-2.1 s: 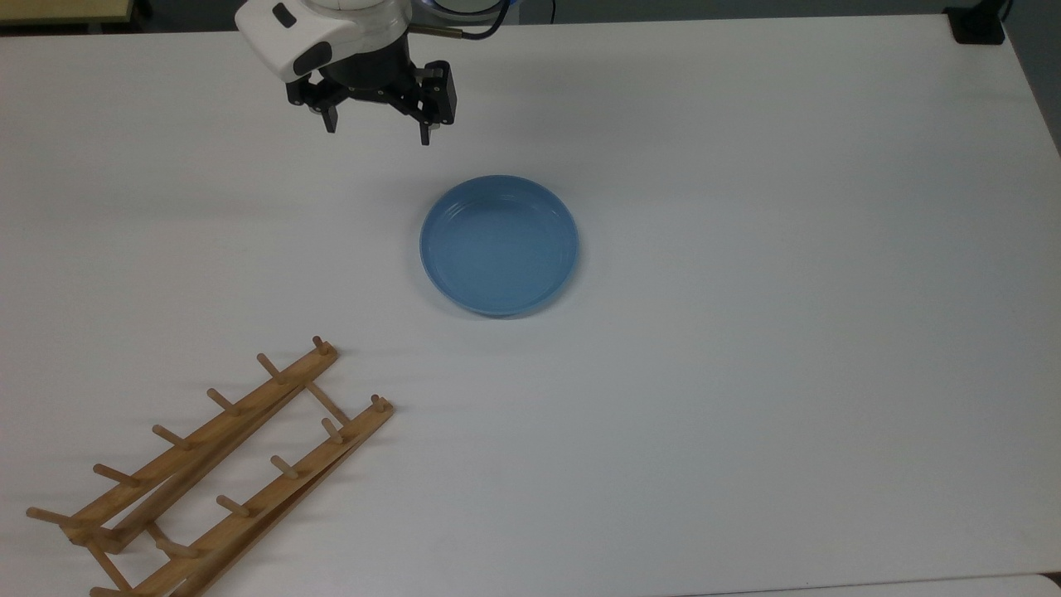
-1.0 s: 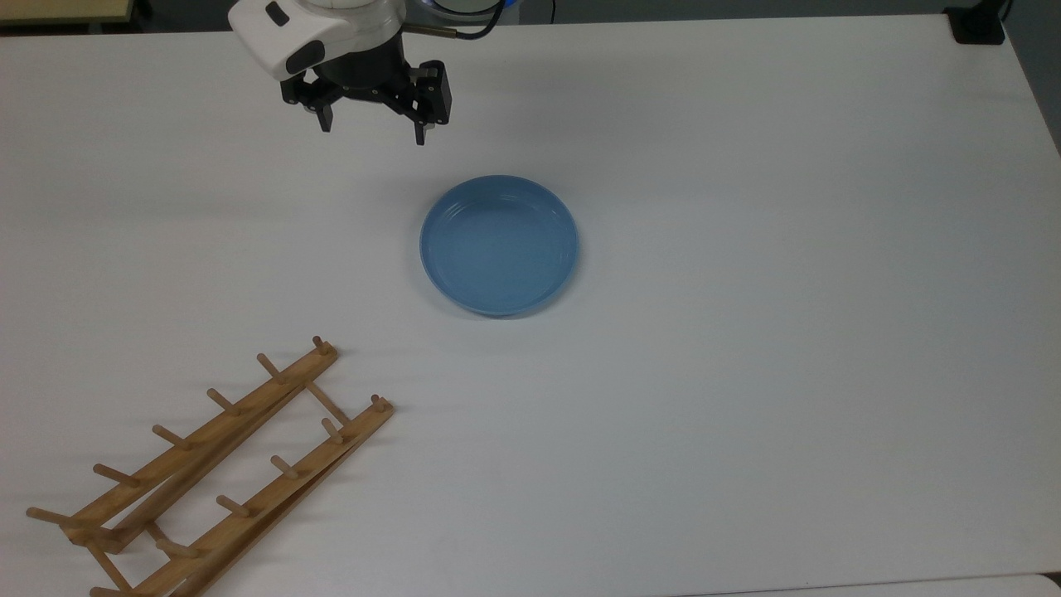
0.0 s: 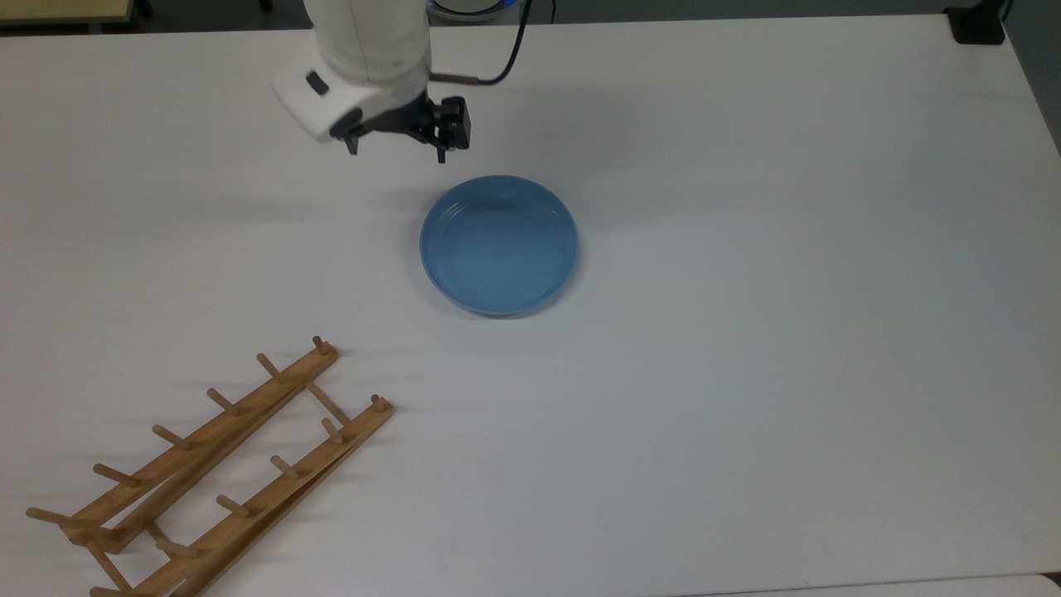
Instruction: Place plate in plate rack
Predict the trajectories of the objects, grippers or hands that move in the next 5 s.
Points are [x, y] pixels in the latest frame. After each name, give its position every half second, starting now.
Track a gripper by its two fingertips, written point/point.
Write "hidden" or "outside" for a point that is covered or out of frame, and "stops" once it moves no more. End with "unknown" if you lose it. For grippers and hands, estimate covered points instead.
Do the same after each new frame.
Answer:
blue plate: [499, 245] [499, 245] [499, 245] [499, 245] [499, 245] [502, 246] [514, 253] [504, 241] [430, 277] [299, 336] [163, 382]
gripper: [358, 150]/[439, 156] [364, 179]/[440, 175] [384, 225]/[432, 220] [391, 250]/[435, 244] [421, 262]/[442, 259] [424, 265]/[440, 262] [436, 265]/[442, 264] [420, 247]/[425, 246] [348, 261]/[353, 260] [173, 294]/[179, 295] [49, 330]/[57, 332]

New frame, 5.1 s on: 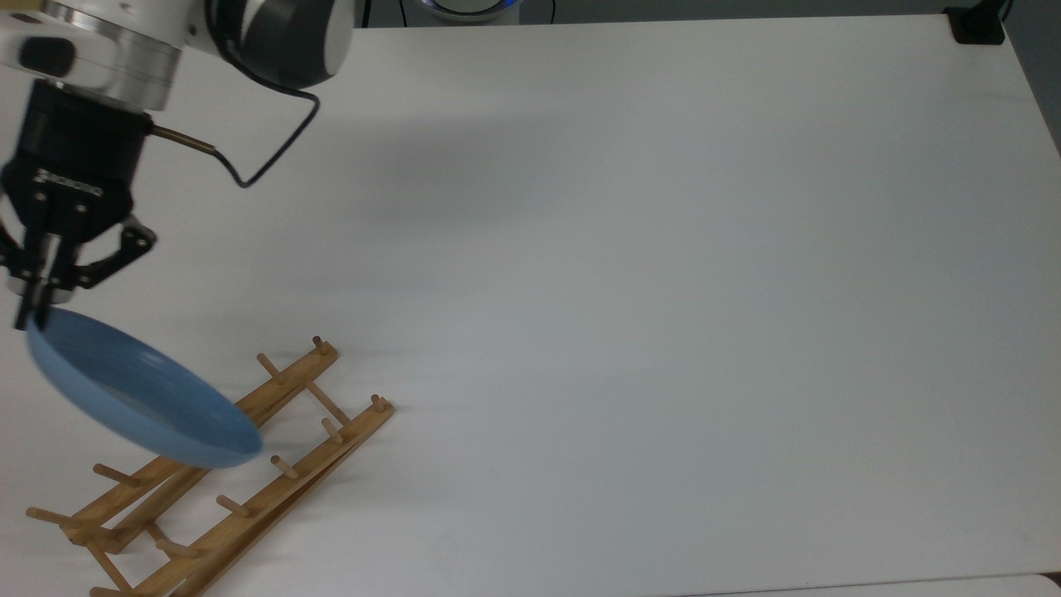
blue plate: [144, 388] [87, 393] [85, 423] [95, 449] [117, 470] [142, 482] stops
gripper: [25, 327]/[33, 329] outside outside outside [7, 414]/[14, 415] [29, 426]/[52, 431] [2, 404]/[115, 432] [128, 385]/[238, 411] [375, 293]/[459, 312] [433, 161]/[513, 173] [414, 129]/[497, 139]

